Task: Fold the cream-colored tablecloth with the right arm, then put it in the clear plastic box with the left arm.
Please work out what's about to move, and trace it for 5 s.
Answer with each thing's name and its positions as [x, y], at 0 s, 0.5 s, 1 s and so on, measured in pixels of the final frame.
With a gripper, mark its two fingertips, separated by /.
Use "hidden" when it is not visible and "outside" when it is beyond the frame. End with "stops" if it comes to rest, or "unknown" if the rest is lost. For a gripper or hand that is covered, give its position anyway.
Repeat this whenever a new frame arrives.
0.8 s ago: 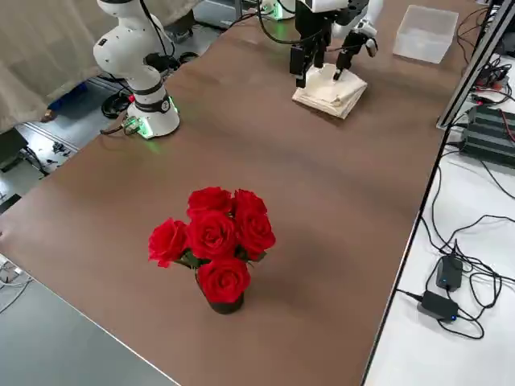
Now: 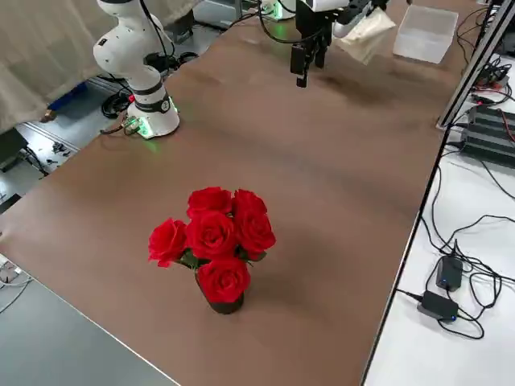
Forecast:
cream-colored tablecloth: [366, 35] [381, 23] [396, 11] [406, 5] [409, 8] [412, 12] [418, 19] [424, 25] [428, 29] stops
right gripper: [368, 15]/[370, 13] outside outside outside outside outside outside outside [436, 20]/[439, 16] [437, 23]/[443, 14] outside

